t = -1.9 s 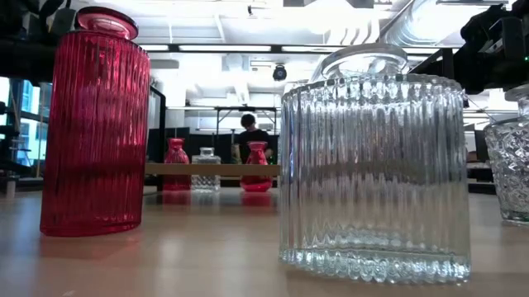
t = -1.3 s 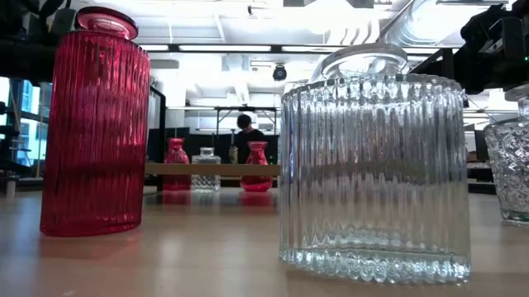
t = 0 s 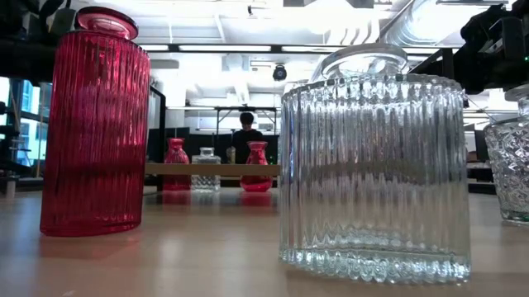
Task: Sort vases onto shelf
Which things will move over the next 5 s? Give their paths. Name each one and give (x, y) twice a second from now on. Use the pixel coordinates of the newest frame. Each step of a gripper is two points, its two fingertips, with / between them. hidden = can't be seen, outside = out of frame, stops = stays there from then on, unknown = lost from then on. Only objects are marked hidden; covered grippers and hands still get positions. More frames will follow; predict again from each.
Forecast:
robot's right gripper: (407, 78)/(407, 78) (407, 78)/(407, 78) (407, 78)/(407, 78) (407, 78)/(407, 78) (407, 78)/(407, 78) (407, 78)/(407, 78) (407, 78)/(407, 78) (407, 77)/(407, 78) (409, 67)/(409, 67) outside (304, 16)/(304, 16)

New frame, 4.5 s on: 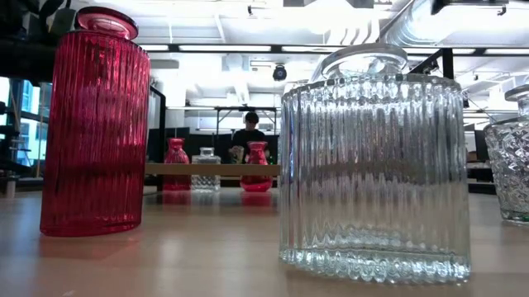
robot's right gripper: outside (304, 16)/(304, 16) (311, 85)/(311, 85) (327, 100)/(327, 102) (325, 109)/(326, 113) (325, 126)/(327, 128) (327, 128)/(329, 130) (329, 133)/(331, 134) (331, 134)/(332, 134) (336, 123)/(336, 123) (324, 88)/(324, 88)

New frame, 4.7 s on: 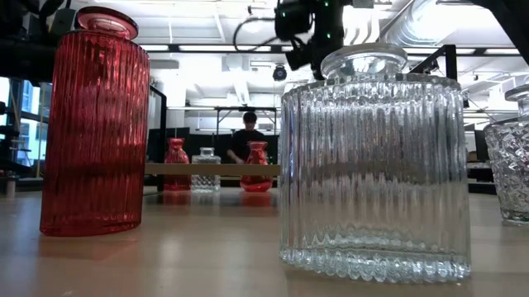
robot's right gripper: (328, 110)/(328, 110) (325, 81)/(325, 81) (324, 75)/(324, 75) (351, 43)/(351, 43) (382, 65)/(382, 65) (363, 92)/(363, 92) (360, 94)/(360, 95) (358, 90)/(358, 91) (348, 76)/(348, 78) (274, 52)/(275, 54) (286, 101)/(287, 103)

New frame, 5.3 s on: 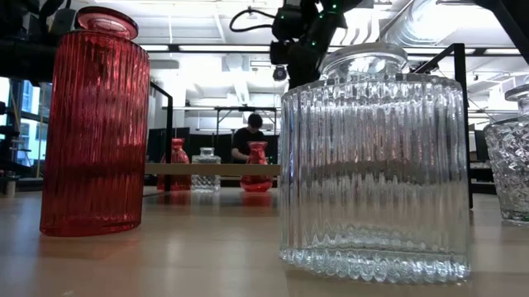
tall clear diamond-patterned vase: hidden hidden hidden hidden hidden hidden hidden hidden hidden (279, 122) (266, 124)
robot's right gripper: (286, 110)/(287, 113) (288, 117)/(289, 120) (287, 130)/(289, 133) (292, 138)/(293, 138) (296, 138)/(296, 138) (298, 119)/(298, 119) (297, 95)/(297, 95) (303, 87)/(303, 87) (302, 87)/(302, 87) (289, 86)/(289, 87) (262, 90)/(262, 90)

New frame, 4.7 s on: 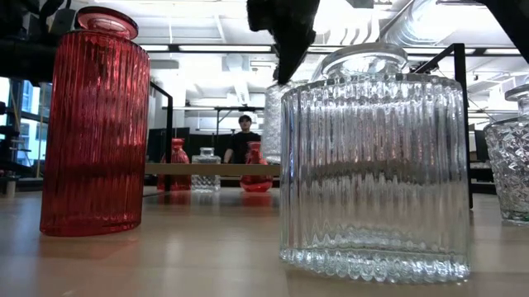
tall clear diamond-patterned vase: (279, 122) (258, 125) (256, 125) stops
robot's left gripper: (140, 73)/(139, 61) (140, 73)/(139, 61) (140, 73)/(139, 61) (140, 73)/(139, 61) (140, 73)/(139, 61) (140, 73)/(139, 61) (140, 73)/(139, 61) (140, 73)/(139, 61) (140, 74)/(140, 62) (133, 27)/(133, 11) (147, 14)/(155, 6)
robot's right gripper: (280, 87)/(280, 87) (262, 91)/(262, 91) (255, 87)/(255, 89) (249, 78)/(249, 81) (264, 72)/(265, 73) (264, 85)/(265, 87) (257, 83)/(257, 85) (255, 81)/(257, 84) (248, 71)/(250, 75) (243, 66)/(245, 71) (246, 67)/(247, 71)

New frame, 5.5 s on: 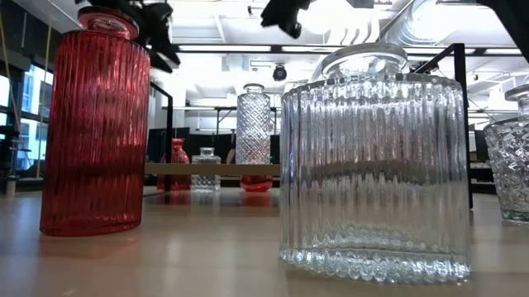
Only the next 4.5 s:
robot's left gripper: (172, 66)/(179, 58) (163, 105)/(167, 100) (167, 127)/(175, 121) (171, 129)/(180, 124) (165, 130)/(174, 125) (169, 136)/(178, 132) (171, 137)/(181, 132) stops
robot's right gripper: (263, 18)/(263, 23) outside outside outside stops

